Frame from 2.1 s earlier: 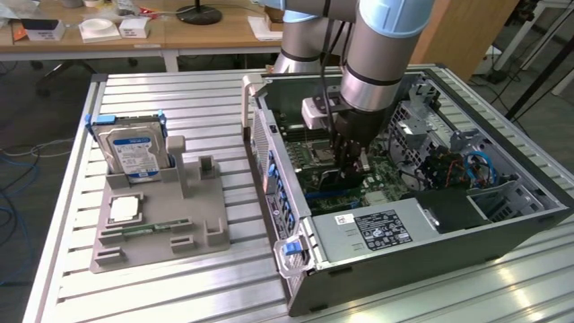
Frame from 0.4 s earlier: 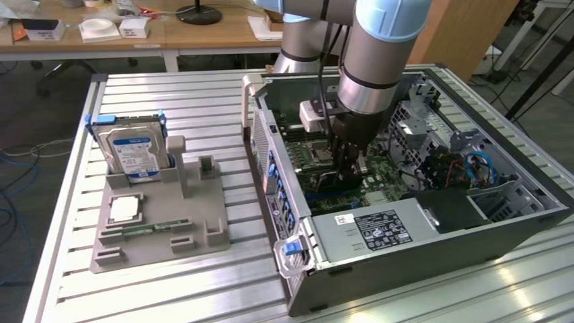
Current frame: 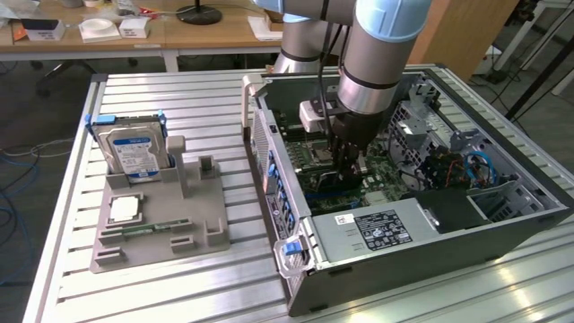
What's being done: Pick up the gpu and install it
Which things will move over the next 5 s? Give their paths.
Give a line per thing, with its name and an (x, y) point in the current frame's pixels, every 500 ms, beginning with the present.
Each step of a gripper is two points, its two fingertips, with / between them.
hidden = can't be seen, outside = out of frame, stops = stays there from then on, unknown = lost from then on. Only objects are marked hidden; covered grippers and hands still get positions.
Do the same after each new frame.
gripper: (335, 177)/(339, 183) (335, 178)/(338, 184) (335, 178)/(338, 185) (335, 178)/(338, 185) (335, 178)/(338, 185) (334, 173)/(340, 187) (336, 164)/(344, 181) (338, 163)/(344, 174) (340, 167)/(342, 170) stops

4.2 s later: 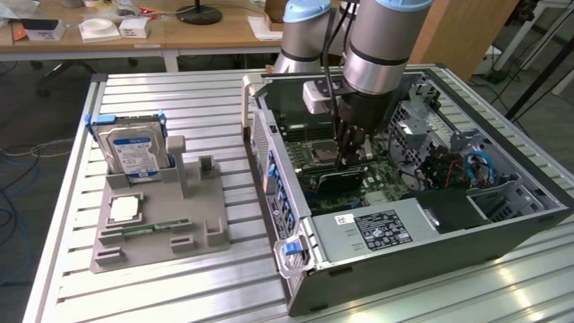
gripper: (341, 168)/(341, 168) (341, 168)/(341, 168) (341, 168)/(341, 168) (341, 168)/(341, 169) (338, 170)/(339, 170) (335, 171)/(336, 171) (335, 173)/(335, 173) stops

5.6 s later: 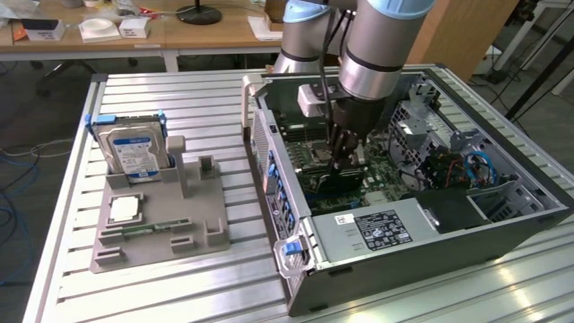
gripper: (333, 173)/(333, 173) (327, 173)/(328, 173) (324, 172)/(324, 172) (320, 171)/(320, 171) (317, 170)/(317, 170) (310, 171)/(310, 171) (306, 171)/(306, 172) (303, 171)/(303, 171) (302, 171)/(302, 171) (298, 170)/(298, 170) (295, 170)/(295, 170)

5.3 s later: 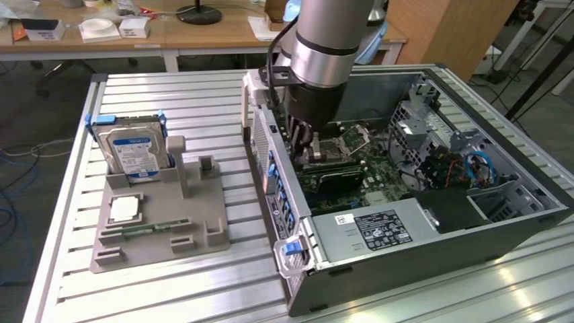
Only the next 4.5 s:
gripper: (294, 170)/(294, 170) (293, 170)/(293, 171) (293, 170)/(293, 171) (293, 167)/(293, 168) (293, 165)/(293, 166) (290, 166)/(290, 166) (290, 168)/(290, 168) (290, 169)/(290, 169) (297, 168)/(297, 168) (306, 167)/(306, 167)

